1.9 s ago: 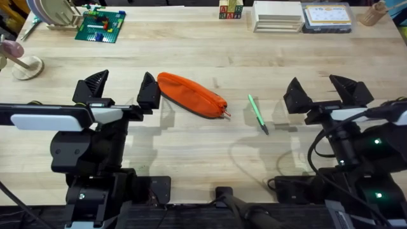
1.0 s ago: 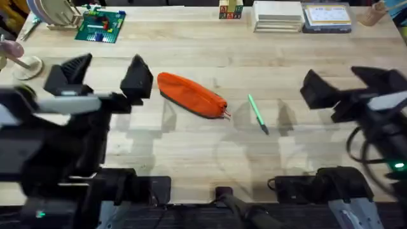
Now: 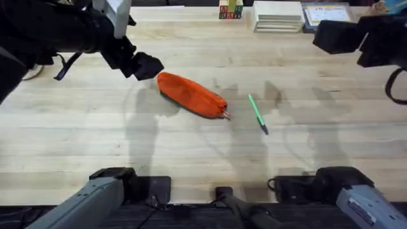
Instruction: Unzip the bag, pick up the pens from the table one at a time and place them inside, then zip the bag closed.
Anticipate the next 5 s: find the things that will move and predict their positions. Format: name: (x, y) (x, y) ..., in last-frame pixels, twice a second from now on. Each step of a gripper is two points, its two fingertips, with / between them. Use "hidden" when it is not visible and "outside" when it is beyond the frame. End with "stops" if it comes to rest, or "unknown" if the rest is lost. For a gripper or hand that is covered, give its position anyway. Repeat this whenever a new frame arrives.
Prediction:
robot's left gripper: (137, 25)/(160, 57) (135, 37)/(150, 72) (151, 47)/(157, 79) (156, 51)/(161, 81) (168, 61)/(170, 88) (172, 72)/(172, 76) stops
robot's right gripper: (322, 25)/(367, 22) (322, 25)/(367, 22) (322, 24)/(366, 23) (323, 24)/(366, 23) (323, 24)/(366, 23) (323, 24)/(366, 23) (296, 39)/(327, 40) (235, 102)/(259, 94) (217, 111)/(239, 101) (213, 105)/(236, 97) (206, 111)/(228, 103)

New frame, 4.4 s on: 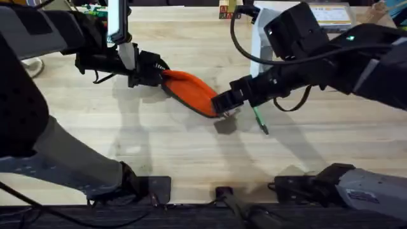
orange zippered pencil bag: (193, 94) (192, 94) (192, 94) (192, 94) (191, 84) (189, 73) (188, 67) (190, 69) (194, 74) stops
robot's right gripper: (215, 107)/(237, 99) (208, 110)/(230, 102) (210, 108)/(223, 104) (216, 106)/(217, 106) (218, 101)/(218, 101) (206, 75)/(207, 75) (190, 33)/(190, 33) (186, 30)/(211, 33) (240, 17)/(267, 23) (246, 35)/(273, 40) (246, 30)/(272, 42)

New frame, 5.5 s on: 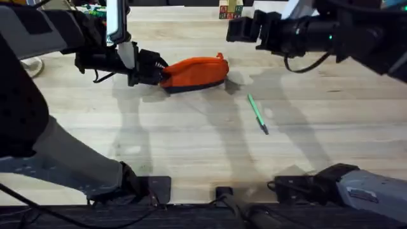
robot's right gripper: (230, 36)/(258, 44) (224, 34)/(251, 42) (211, 42)/(237, 47) (208, 50)/(232, 54) (208, 50)/(231, 54) (205, 52)/(228, 56) (215, 54)/(224, 56) (221, 54)/(221, 54) (219, 49)/(219, 49) (194, 47)/(194, 47) (165, 51)/(165, 51)

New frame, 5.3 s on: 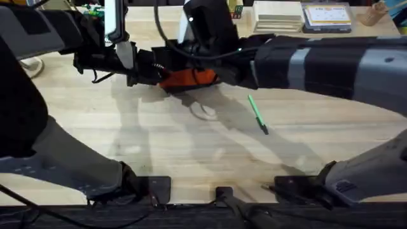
robot's left gripper: (171, 72)/(171, 73) (171, 72)/(171, 72) (171, 72)/(171, 72) (170, 58)/(174, 85) (170, 64)/(173, 90) (152, 55)/(159, 84) stops
robot's right gripper: (155, 54)/(155, 54) (150, 62)/(154, 61) (167, 50)/(196, 41) (183, 50)/(211, 40) (186, 47)/(215, 31) (197, 42)/(220, 13) (201, 45)/(210, 2) (204, 21)/(205, 19) (199, 38)/(199, 38) (197, 54)/(197, 54) (195, 61)/(195, 61)

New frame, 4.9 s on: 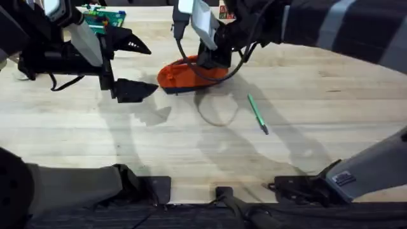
robot's right gripper: (196, 60)/(196, 59) (195, 69)/(195, 69) (194, 82)/(197, 56) (194, 82)/(196, 55) (196, 72)/(200, 41) (214, 67)/(227, 30) (243, 58)/(269, 31) (256, 62)/(285, 49) (270, 71)/(304, 57) (255, 94)/(283, 86) (238, 106)/(262, 97)

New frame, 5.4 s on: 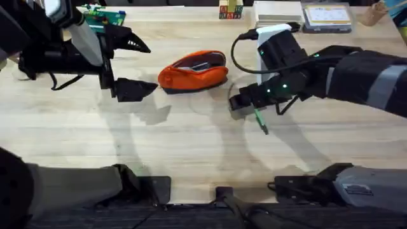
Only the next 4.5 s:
green pen with black grip: (258, 114) (258, 114) (252, 106) (248, 73) (231, 51) (219, 50) (210, 51) (202, 61) (198, 67) (197, 70)
robot's right gripper: (239, 105)/(264, 98) (246, 105)/(255, 102) (250, 91)/(250, 91) (244, 57)/(244, 57) (224, 37)/(224, 37) (202, 45)/(202, 44) (192, 45)/(192, 45) (189, 63)/(189, 63) (188, 67)/(188, 67) (190, 81)/(185, 51)

